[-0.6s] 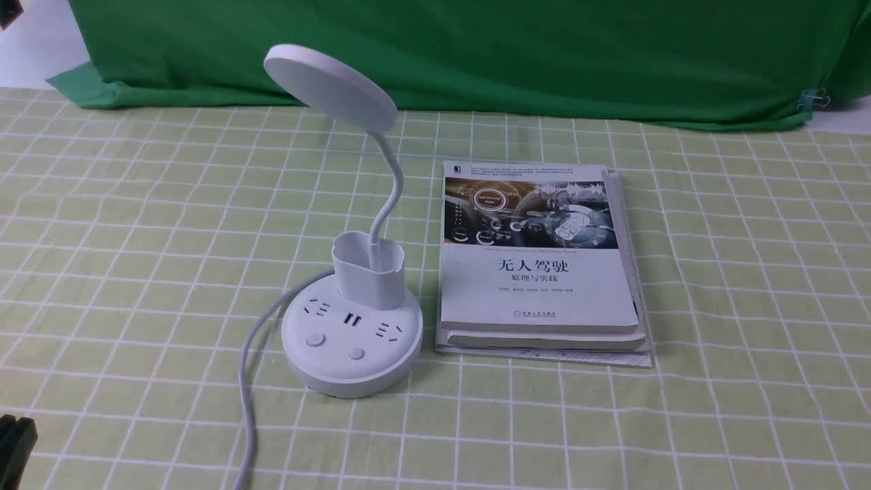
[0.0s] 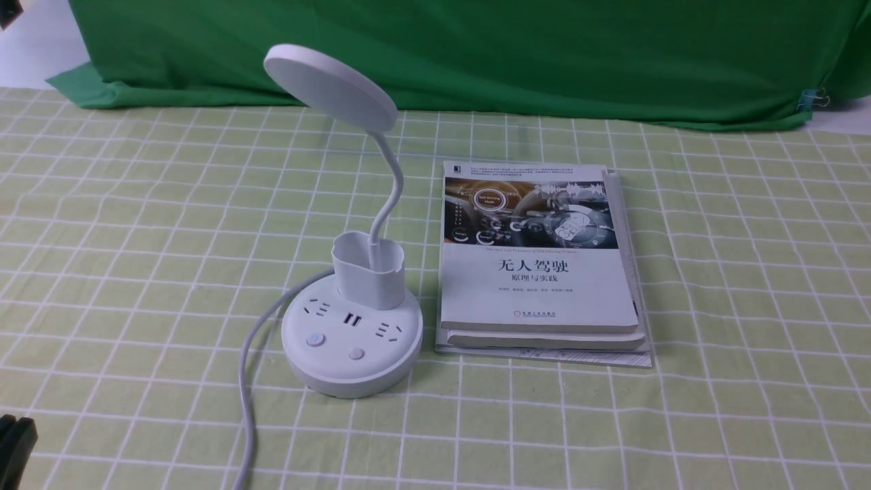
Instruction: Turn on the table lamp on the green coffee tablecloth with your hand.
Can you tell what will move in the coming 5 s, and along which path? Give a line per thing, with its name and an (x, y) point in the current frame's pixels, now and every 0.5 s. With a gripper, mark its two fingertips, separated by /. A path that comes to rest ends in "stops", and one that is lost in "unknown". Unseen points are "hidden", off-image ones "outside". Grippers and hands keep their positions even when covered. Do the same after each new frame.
robot's left gripper: (17, 433)/(21, 434) (17, 433)/(20, 434) outside outside outside outside outside (57, 313)/(60, 313) (62, 316)/(65, 316) (62, 311)/(65, 311) (261, 286)/(263, 286)

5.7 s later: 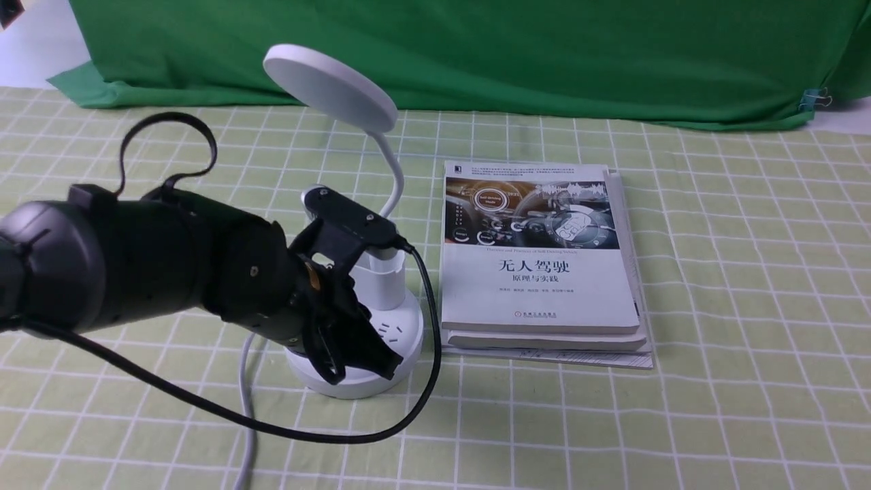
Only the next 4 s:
robot's left gripper: (358, 339)/(360, 340) (356, 342)/(357, 343) (335, 292)/(336, 293) (157, 431)/(160, 432) outside outside (5, 434)/(11, 435) (19, 439)/(28, 441) (8, 439)/(19, 440)

